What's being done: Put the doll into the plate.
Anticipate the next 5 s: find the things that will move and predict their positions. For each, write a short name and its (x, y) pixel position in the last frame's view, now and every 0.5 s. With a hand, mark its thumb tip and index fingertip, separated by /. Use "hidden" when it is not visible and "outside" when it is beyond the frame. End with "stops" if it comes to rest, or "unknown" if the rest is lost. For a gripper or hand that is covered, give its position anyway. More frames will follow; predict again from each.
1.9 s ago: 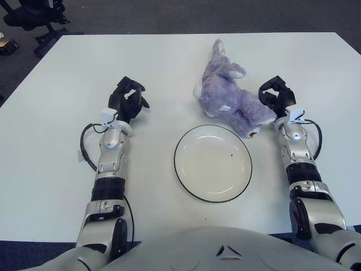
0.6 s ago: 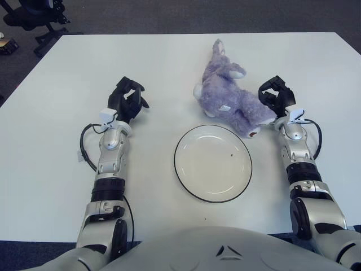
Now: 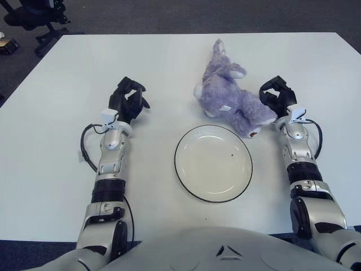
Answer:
right robot hand: (261, 91)/(261, 89) (263, 89)/(263, 86) (260, 84)/(265, 69) (254, 79)/(260, 54) (246, 75)/(244, 43) (238, 73)/(230, 34) (234, 78)/(221, 39) (231, 82)/(213, 44) (230, 86)/(208, 51) (232, 90)/(206, 60) (233, 92)/(207, 66)

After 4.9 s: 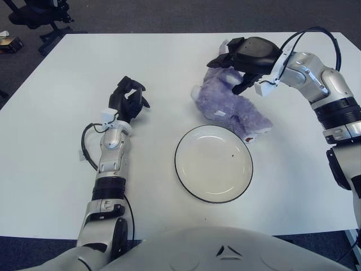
purple plush rabbit doll: (227, 95) (228, 95) (231, 95) (232, 95) (232, 94) (231, 93) (230, 93) (231, 93) (232, 93) (236, 93) (241, 92)
right robot hand: (233, 92)/(207, 66) (235, 93)/(208, 67) (239, 97)/(210, 73) (241, 98)/(211, 75) (242, 98)/(211, 75) (241, 98)/(210, 73) (241, 97)/(213, 76) (241, 96)/(216, 78) (243, 96)/(219, 77) (247, 92)/(223, 74) (252, 87)/(230, 70)

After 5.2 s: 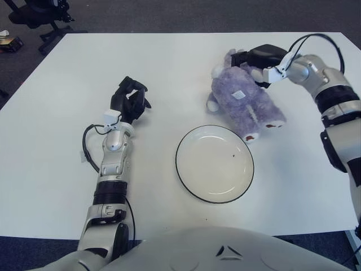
purple plush rabbit doll: (243, 92) (245, 86) (246, 80) (248, 74) (248, 65) (248, 69) (251, 73) (248, 77) (234, 84) (219, 94) (219, 94)
right robot hand: (254, 85)/(232, 68) (257, 77)/(236, 59) (260, 69)/(239, 51) (263, 65)/(243, 44) (270, 61)/(246, 35) (270, 66)/(242, 39) (271, 66)/(242, 43) (264, 66)/(244, 46) (253, 67)/(245, 48) (243, 62)/(246, 47) (243, 77)/(244, 63)

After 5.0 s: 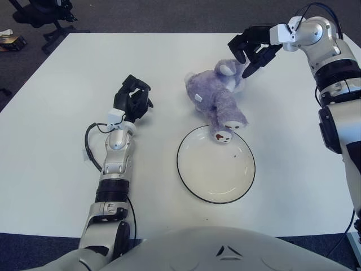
purple plush rabbit doll: (219, 94) (219, 94) (215, 88) (214, 88) (219, 93) stops
right robot hand: (243, 77)/(244, 63) (245, 85)/(244, 72) (241, 73)/(232, 58) (243, 72)/(233, 50) (242, 69)/(235, 40) (244, 66)/(237, 34) (246, 70)/(239, 39) (250, 70)/(245, 46) (256, 77)/(257, 60) (259, 82)/(262, 67) (261, 84)/(264, 69)

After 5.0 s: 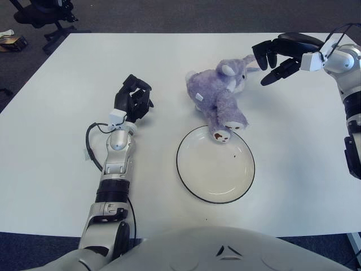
purple plush rabbit doll: (220, 94) (220, 94) (220, 94) (220, 94) (220, 94) (217, 91) (213, 87) (215, 90) (218, 92) (220, 95) (221, 96)
right robot hand: (261, 84)/(264, 69) (258, 85)/(262, 74) (254, 88)/(255, 79) (250, 92)/(249, 84) (248, 98)/(244, 89) (250, 105)/(231, 86) (249, 102)/(224, 68) (246, 98)/(224, 59) (244, 94)/(223, 57) (243, 90)/(230, 66) (244, 85)/(239, 72)

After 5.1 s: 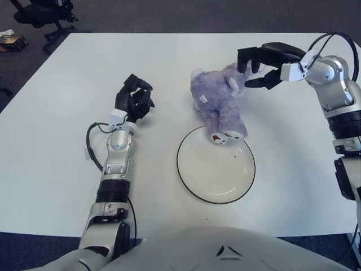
right robot hand: (245, 85)/(241, 72) (248, 84)/(246, 76) (249, 82)/(248, 74) (249, 83)/(245, 69) (253, 87)/(236, 52) (253, 89)/(236, 51) (250, 87)/(232, 50) (244, 91)/(226, 58) (239, 90)/(224, 57) (235, 95)/(219, 64) (232, 96)/(217, 64)

